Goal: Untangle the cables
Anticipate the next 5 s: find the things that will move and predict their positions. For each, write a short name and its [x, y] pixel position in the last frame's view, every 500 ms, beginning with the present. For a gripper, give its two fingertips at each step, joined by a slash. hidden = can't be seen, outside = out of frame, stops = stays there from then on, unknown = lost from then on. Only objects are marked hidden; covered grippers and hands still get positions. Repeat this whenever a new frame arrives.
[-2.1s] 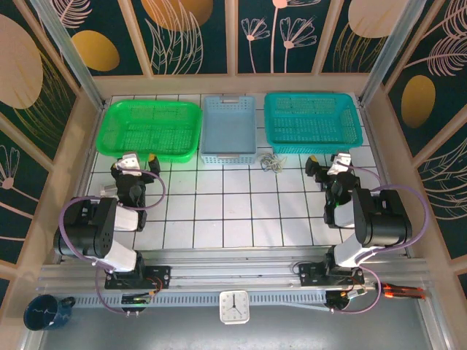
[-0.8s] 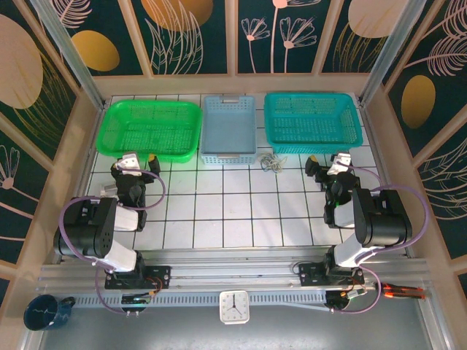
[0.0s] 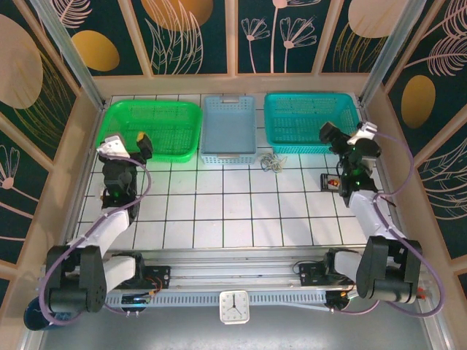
bundle of thin coloured cables: [272, 163] [272, 163] [272, 163] [272, 163] [272, 163] [272, 163] [272, 163] [258, 176] [244, 188] [237, 190] [237, 190]
thin yellow cable: [271, 161] [271, 161] [271, 161] [271, 161] [271, 161] [271, 161] [271, 161] [256, 175] [242, 186] [235, 188] [235, 188]
thin yellow cable: [274, 164] [274, 164] [274, 164] [274, 164] [274, 164] [274, 164] [274, 164] [260, 177] [246, 189] [239, 192] [239, 192]
robot's left gripper: [112, 142]/[139, 134] [147, 136]/[168, 129] [171, 141]/[190, 135] [209, 159]/[226, 156] [224, 149]/[241, 144] [220, 143]/[237, 139] [174, 161]/[192, 150] [164, 160]/[183, 149] [168, 152]/[186, 142] [174, 145]/[190, 137] [199, 167]/[214, 161]
robot's right gripper: [329, 124]/[350, 135] [278, 153]/[295, 158] [269, 152]/[287, 158] [268, 142]/[286, 147] [272, 138]/[290, 145] [265, 145]/[282, 149] [262, 151]/[280, 154] [257, 157]/[273, 158] [229, 186]/[245, 183] [238, 165]/[254, 165] [246, 175]/[253, 176]

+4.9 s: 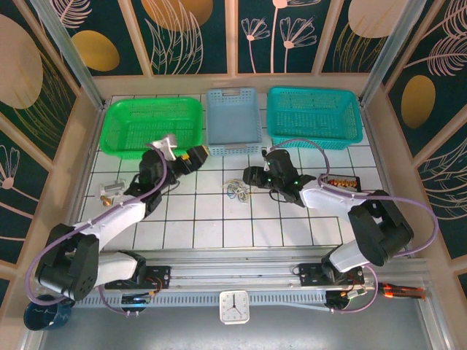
bundle of thin coloured cables: [237, 190] [237, 190] [237, 190] [237, 190] [237, 190] [237, 189] [235, 187] [228, 173] [225, 167] [226, 170] [229, 173]
thin yellow cable: [235, 188] [235, 188] [235, 188] [235, 188] [235, 188] [235, 187] [233, 184] [228, 172] [226, 167] [228, 170] [231, 173]
thin yellow cable: [239, 192] [239, 192] [239, 192] [239, 192] [239, 192] [239, 191] [237, 189] [227, 175] [224, 169] [226, 172] [229, 175]
robot's left gripper: [190, 155]/[205, 148] [197, 178]/[213, 170] [198, 177]/[212, 169] [198, 176]/[212, 168] [198, 177]/[212, 169] [197, 177]/[212, 168] [197, 177]/[212, 168] [197, 176]/[212, 169] [196, 171]/[214, 169] [205, 167]/[224, 172] [211, 161]/[230, 169]
robot's right gripper: [246, 174]/[258, 176] [239, 179]/[245, 180] [235, 180]/[242, 181] [233, 179]/[240, 181] [233, 179]/[237, 180] [232, 179]/[237, 181] [233, 180]/[233, 180] [229, 162]/[229, 162] stops

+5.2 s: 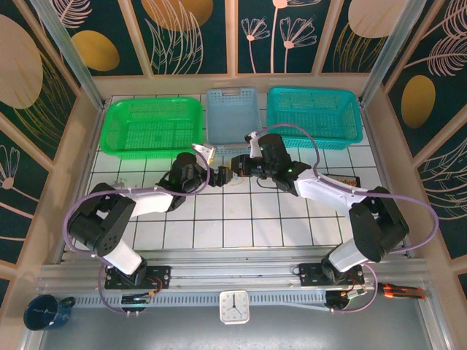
bundle of thin coloured cables: [231, 174] [225, 170] [224, 179] [221, 182] stops
thin yellow cable: [233, 174] [228, 168] [228, 155] [249, 131] [261, 121] [304, 115] [314, 118] [309, 119] [303, 120] [299, 120] [299, 120]
thin yellow cable: [231, 176] [225, 172] [224, 180] [221, 183] stops
robot's left gripper: [214, 159]/[232, 167] [223, 162]/[234, 167] [221, 171]/[231, 176] [220, 174]/[229, 179] [218, 173]/[231, 178] [216, 162]/[234, 168] [215, 153]/[232, 157] [212, 157]/[230, 158] [205, 161]/[223, 158] [195, 163]/[211, 155] [197, 165]/[213, 157]
robot's right gripper: [230, 164]/[230, 164] [227, 162]/[227, 162] [231, 137]/[231, 137] [254, 111]/[254, 111] [275, 95]/[275, 95] [309, 82]/[309, 82] [314, 91]/[315, 92] [309, 100]/[319, 107] [273, 133]/[283, 136] [240, 176]/[248, 177] [232, 185]/[238, 185]

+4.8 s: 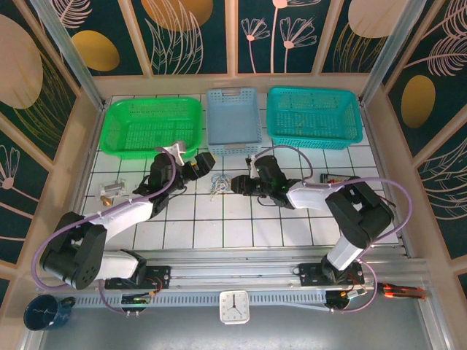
bundle of thin coloured cables: [222, 184] [222, 184] [229, 186] [236, 181] [240, 174] [242, 183] [239, 180] [236, 175] stops
thin yellow cable: [222, 186] [222, 186] [230, 187] [237, 183] [241, 176] [242, 185] [239, 182] [236, 177] stops
robot's left gripper: [197, 164]/[213, 156] [199, 167]/[214, 159] [199, 170]/[215, 162] [202, 174]/[218, 167] [203, 175]/[219, 168] [204, 175]/[219, 168] [205, 175]/[220, 169] [211, 178]/[225, 174] stops
robot's right gripper: [232, 184]/[238, 185] [231, 185]/[235, 185] [242, 183]/[242, 183] [247, 178]/[247, 178] [245, 166]/[245, 166] [247, 184]/[247, 184] [250, 181]/[252, 182] [246, 174]/[253, 174] [245, 182]/[254, 183] [243, 188]/[252, 186] [246, 184]/[246, 184]

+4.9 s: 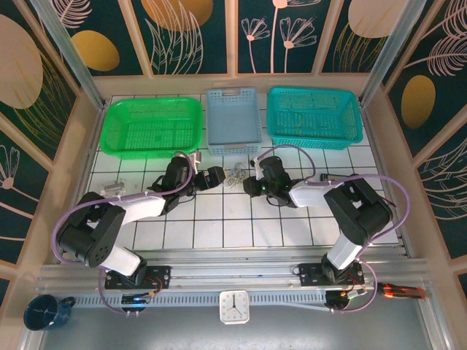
bundle of thin coloured cables: [236, 175] [235, 176] [233, 181] [232, 184] [227, 187] stops
thin yellow cable: [236, 177] [232, 176] [229, 177] [225, 171] [228, 162] [237, 159] [240, 157] [291, 117] [317, 106] [322, 109] [323, 111]
robot's left gripper: [208, 177]/[224, 173] [208, 177]/[224, 173] [211, 179]/[227, 176] [212, 181]/[229, 178] [211, 183]/[228, 180] [209, 176]/[226, 173] [214, 163]/[227, 158] [216, 162]/[230, 157] [214, 162]/[229, 157] [212, 165]/[228, 160] [209, 168]/[226, 163]
robot's right gripper: [245, 184]/[248, 183] [242, 178]/[242, 178] [237, 179]/[237, 179] [233, 176]/[233, 176] [236, 162]/[236, 162] [246, 161]/[246, 161] [249, 159]/[249, 159] [287, 127]/[287, 127] [322, 102]/[322, 102] [315, 97]/[320, 103] [282, 119]/[289, 123]

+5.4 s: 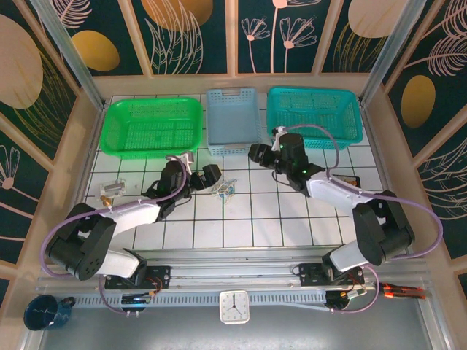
robot's left gripper: [201, 176]/[218, 169] [199, 175]/[217, 167] [194, 158]/[211, 145] [193, 151]/[204, 133] [202, 92]/[209, 68] [202, 89]/[210, 65] [195, 116]/[203, 94] [180, 176]/[189, 158] [180, 178]/[191, 163] [186, 178]/[200, 166] [191, 180]/[205, 168]
robot's right gripper: [250, 149]/[258, 152] [237, 179]/[245, 179] [232, 185]/[240, 185] [232, 191]/[238, 191] [232, 193]/[238, 193] [231, 193]/[238, 193] [231, 192]/[238, 193] [229, 195]/[236, 195] [229, 197]/[233, 197] [243, 176]/[243, 176] [239, 181]/[244, 181]

